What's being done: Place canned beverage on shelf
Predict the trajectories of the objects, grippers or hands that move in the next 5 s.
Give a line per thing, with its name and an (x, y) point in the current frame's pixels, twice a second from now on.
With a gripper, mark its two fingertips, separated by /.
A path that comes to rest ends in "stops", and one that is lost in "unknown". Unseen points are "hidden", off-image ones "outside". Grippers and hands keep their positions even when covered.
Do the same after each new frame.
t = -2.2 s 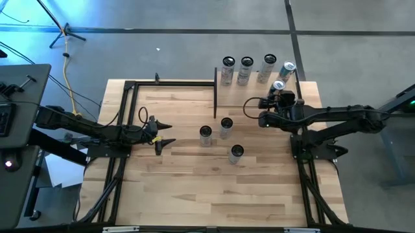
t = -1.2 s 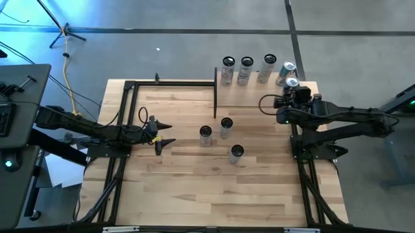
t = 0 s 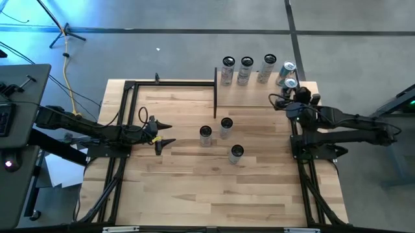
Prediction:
robot's right gripper: (284, 89)/(293, 88) (283, 88)/(291, 87) (285, 89)/(293, 87) (285, 88)/(293, 87) (285, 88)/(293, 87) (283, 89)/(294, 86) (283, 91)/(294, 89) (280, 94)/(291, 92) (281, 95)/(292, 95) (271, 105)/(280, 105) (248, 123)/(255, 121)

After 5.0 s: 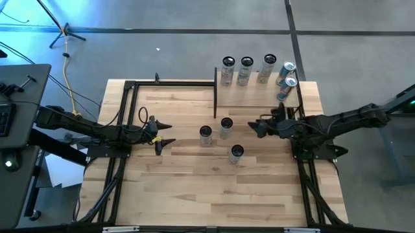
silver can with black top: (226, 128) (226, 128) (226, 128) (225, 128) (226, 121) (237, 133) (239, 136) (239, 135) stops
robot's right gripper: (248, 123)/(255, 121) (234, 126)/(244, 118) (225, 128)/(233, 118) (223, 127)/(231, 118) (222, 125)/(230, 117) (224, 122)/(232, 113) (232, 124)/(241, 115) (241, 134)/(251, 127) (243, 141)/(252, 135) (244, 144)/(252, 138) (243, 145)/(251, 139)

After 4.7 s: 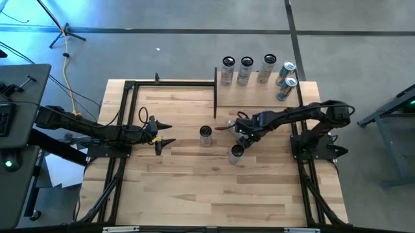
silver can with black top: (241, 133) (240, 131) (248, 135) (264, 154) (276, 173) (280, 177) (281, 172) (279, 168) (277, 166) stops
silver can with black top: (236, 154) (235, 155) (235, 155) (235, 155) (236, 157) (240, 162) stops
robot's right gripper: (244, 144)/(253, 138) (242, 144)/(249, 139) (254, 148)/(262, 142) (269, 166)/(278, 161) (280, 183)/(291, 178) (284, 186)/(296, 181) (282, 179)/(294, 176) (278, 174)/(290, 173) (273, 171)/(285, 171) (273, 170)/(287, 170) (274, 159)/(287, 156)

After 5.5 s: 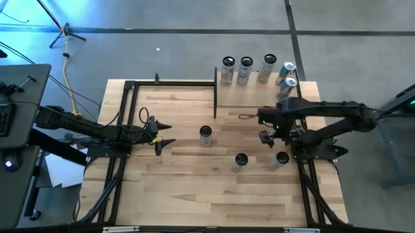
silver can with black top: (279, 161) (279, 161) (279, 161) (278, 160) (274, 151) (264, 130) (262, 111) (256, 94) (250, 89) stops
robot's right gripper: (271, 148)/(285, 146) (274, 158)/(288, 157) (274, 162)/(289, 160) (275, 162)/(287, 160) (272, 155)/(283, 154) (264, 132)/(276, 133) (263, 113)/(274, 113) (258, 93)/(268, 92) (251, 89)/(260, 88) (250, 94)/(258, 89) (254, 91)/(259, 82)

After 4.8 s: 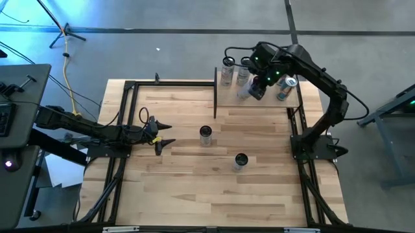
silver can with black top: (249, 89) (250, 89) (251, 89) (250, 89) (245, 94) stops
robot's right gripper: (253, 91)/(259, 83) (256, 91)/(259, 81) (257, 92)/(259, 81) (256, 93)/(258, 82) (255, 94)/(257, 82) (253, 96)/(256, 84) (252, 97)/(260, 88) (251, 98)/(259, 88) (251, 95)/(258, 85) (247, 96)/(253, 86) (248, 101)/(253, 92)

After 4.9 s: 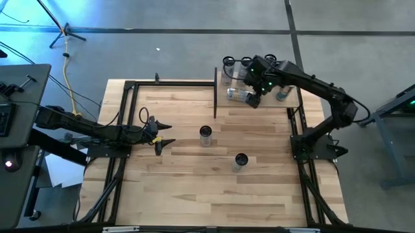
silver can with black top: (244, 96) (244, 97) (247, 114) (253, 129) (268, 153) (276, 165) (279, 170) stops
robot's right gripper: (248, 100)/(254, 90) (248, 108)/(253, 99) (251, 123)/(256, 115) (256, 140)/(263, 133) (269, 162)/(278, 157) (279, 175)/(291, 172) (279, 177)/(291, 174) (279, 178)/(290, 174) (277, 178)/(288, 173) (277, 176)/(290, 170) (271, 166)/(284, 156)

